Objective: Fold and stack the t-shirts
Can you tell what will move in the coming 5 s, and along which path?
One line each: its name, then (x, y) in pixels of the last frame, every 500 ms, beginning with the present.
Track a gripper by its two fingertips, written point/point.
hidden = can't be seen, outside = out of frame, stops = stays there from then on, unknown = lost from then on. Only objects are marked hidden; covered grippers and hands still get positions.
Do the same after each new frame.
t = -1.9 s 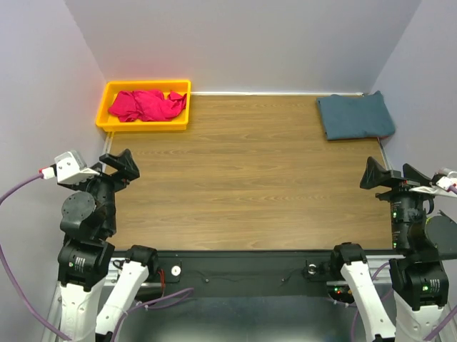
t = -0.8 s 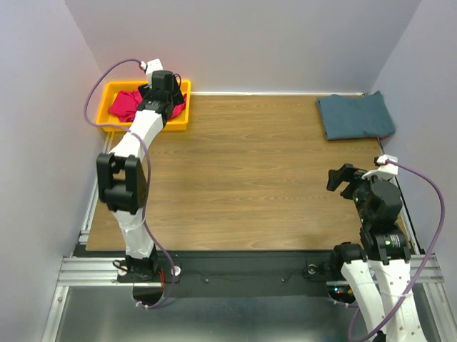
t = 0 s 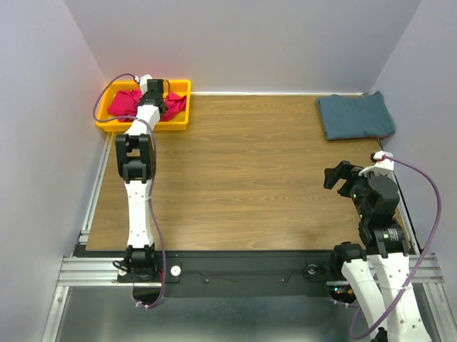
pink-red t-shirt: (146, 106) (155, 93) (251, 90) (252, 163) (252, 192) (252, 192) (252, 192) (252, 191) (251, 191) (247, 189) (242, 185)
robot's left gripper: (157, 112)/(157, 112) (168, 57)/(168, 57) (222, 44)/(222, 44) (184, 171)/(202, 165) (240, 169)/(257, 175) (268, 175)/(279, 180) (257, 174)/(268, 178) (261, 175)/(261, 175) (226, 134)/(226, 134) (180, 144)/(180, 144) (158, 154)/(158, 154)
robot's right gripper: (327, 168)/(351, 173) (329, 166)/(353, 171) (339, 156)/(364, 160) (312, 163)/(333, 164) (299, 181)/(315, 188) (304, 185)/(320, 193) (304, 186)/(320, 194) (302, 187)/(317, 195) (290, 189)/(299, 195) (279, 192)/(287, 197) (277, 194)/(278, 194)

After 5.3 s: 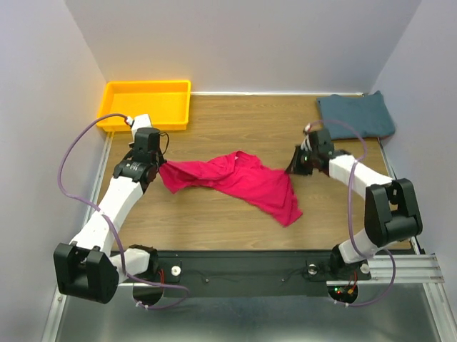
pink-red t-shirt: (241, 181) (246, 152) (242, 155) (242, 155) (244, 157) (248, 164) (250, 172) stops
robot's left gripper: (153, 156)/(153, 156) (157, 159)/(157, 159) (160, 159)/(160, 159) (160, 160)/(160, 160) (153, 160)/(153, 160) (142, 154)/(142, 154) (157, 158)/(157, 158) (155, 158)/(155, 158) stops
robot's right gripper: (286, 171)/(286, 171) (302, 141)/(303, 141) (305, 166)/(317, 169) (291, 176)/(305, 177) (294, 166)/(294, 166) (311, 154)/(312, 155) (300, 164)/(309, 166) (299, 198)/(305, 201) (289, 200)/(296, 202) (291, 201)/(294, 202) (294, 199)/(294, 199)

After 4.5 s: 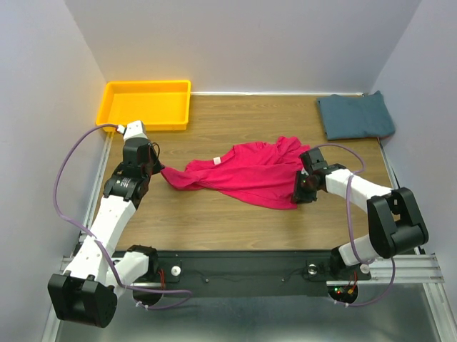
pink-red t-shirt: (250, 172) (250, 172) (250, 172) (251, 173) (251, 173) (251, 173) (251, 172) (247, 165) (224, 128) (206, 124) (225, 182)
robot's left gripper: (154, 159)/(154, 159) (153, 159)/(153, 159) (154, 160)/(154, 160) (154, 160)/(154, 160) (155, 161)/(155, 161) (155, 161)/(155, 161) (155, 161)/(155, 161) (147, 148)/(147, 148) (105, 51)/(105, 51) (39, 64)/(39, 64) (103, 72)/(103, 72)
robot's right gripper: (291, 201)/(294, 202) (294, 199)/(294, 199) (294, 195)/(295, 195) (294, 205)/(300, 207) (294, 203)/(298, 204) (293, 202)/(298, 203) (295, 200)/(295, 200) (299, 163)/(299, 163) (337, 61)/(337, 61) (380, 72)/(380, 72) (354, 90)/(354, 90)

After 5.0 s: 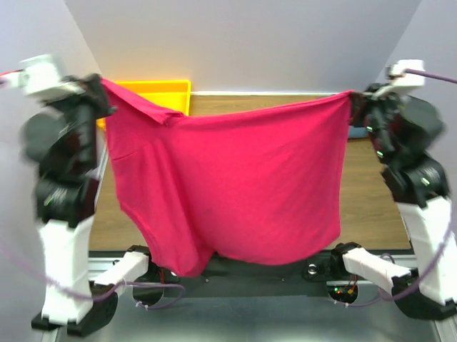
pink-red t-shirt: (225, 182) (231, 174) (233, 161) (228, 141) (224, 145) (225, 190) (235, 201) (235, 196) (234, 191) (233, 186) (232, 184)
robot's left gripper: (103, 72)/(103, 72) (162, 109)/(162, 109) (170, 106)/(170, 106) (136, 69)/(136, 69) (12, 105)/(12, 105) (108, 71)/(108, 71) (173, 122)/(173, 122) (174, 115)/(174, 115) (168, 105)/(168, 105) (165, 105)/(165, 105) (161, 105)/(161, 105)
robot's right gripper: (354, 90)/(354, 90) (317, 120)/(317, 120) (316, 127)/(316, 127) (345, 89)/(345, 89) (405, 95)/(405, 95) (366, 94)/(366, 94) (316, 133)/(316, 133) (311, 133)/(311, 133) (313, 125)/(313, 125) (312, 119)/(312, 119) (307, 121)/(307, 121)

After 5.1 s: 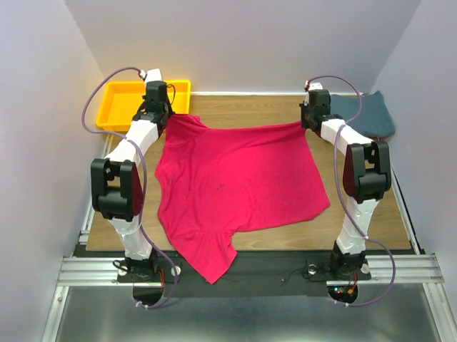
pink-red t-shirt: (232, 185) (232, 188) (233, 194) (233, 195) (233, 195) (233, 195) (233, 195) (230, 196) stops
robot's left gripper: (163, 109)/(163, 109) (165, 122)/(165, 122) (169, 148)/(169, 148) (174, 171)/(174, 171) (169, 183)/(179, 171) (161, 155)/(175, 146) (166, 155)/(173, 151) (161, 158)/(161, 158) (151, 161)/(164, 152) (174, 158)/(195, 155) (185, 165)/(203, 165)
robot's right gripper: (308, 121)/(308, 121) (309, 126)/(309, 126) (313, 134)/(313, 134) (313, 144)/(313, 144) (312, 154)/(316, 155) (304, 132)/(312, 134) (301, 140)/(308, 141) (306, 148)/(313, 150) (305, 148)/(312, 150) (301, 147)/(312, 151) (302, 153)/(313, 156)

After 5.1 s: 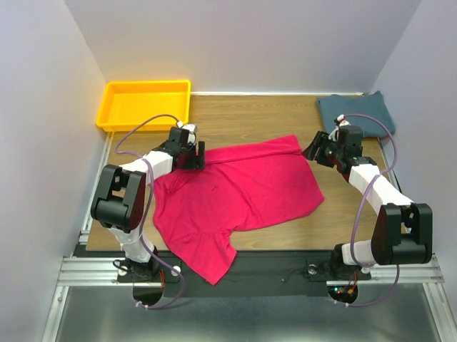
robot's left gripper: (187, 165)/(204, 166) (202, 174)/(213, 175) (186, 169)/(197, 166) (150, 172)/(163, 164) (155, 165)/(164, 160) (158, 167)/(158, 167) (159, 157)/(168, 152) (184, 143)/(201, 141) (202, 166)/(215, 169) (204, 166)/(210, 168) (209, 166)/(213, 167)
robot's right gripper: (302, 153)/(313, 157) (302, 153)/(313, 157) (299, 147)/(310, 152) (296, 141)/(302, 143) (287, 134)/(290, 135) (293, 138)/(294, 139) (304, 137)/(308, 139) (303, 137)/(308, 138) (303, 148)/(309, 150) stops

